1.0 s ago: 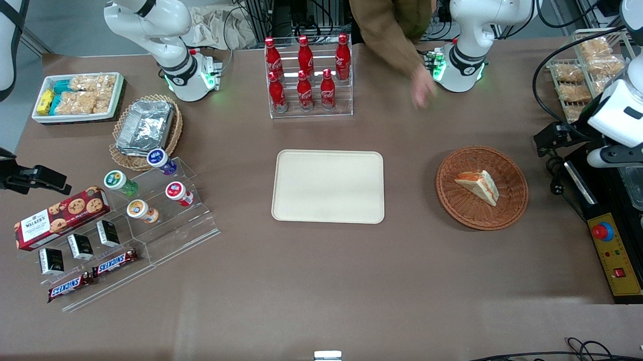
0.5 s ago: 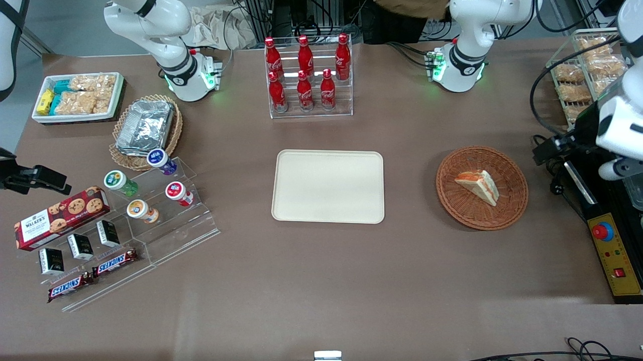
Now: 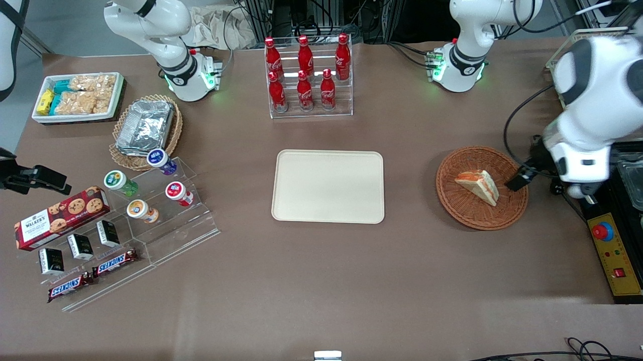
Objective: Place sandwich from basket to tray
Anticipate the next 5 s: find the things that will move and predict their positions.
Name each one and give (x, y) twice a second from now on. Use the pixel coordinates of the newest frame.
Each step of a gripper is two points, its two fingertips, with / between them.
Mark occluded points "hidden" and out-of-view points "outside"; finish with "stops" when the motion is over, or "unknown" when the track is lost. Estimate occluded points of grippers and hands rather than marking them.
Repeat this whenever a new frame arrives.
wrapped triangular sandwich: (479, 186) (479, 186) (479, 186) (480, 186) (483, 189) (482, 172) (452, 152) (391, 168) (369, 186) (363, 193) (361, 195)
gripper: (509, 186)/(529, 163) (485, 188)/(497, 166) (478, 195)/(487, 173) (478, 194)/(482, 178) (480, 192)/(482, 184) (497, 174)/(501, 168) (448, 144)/(455, 140) (376, 159)/(383, 157) (363, 176)/(369, 175) (357, 182)/(363, 181) (350, 183)/(371, 180)

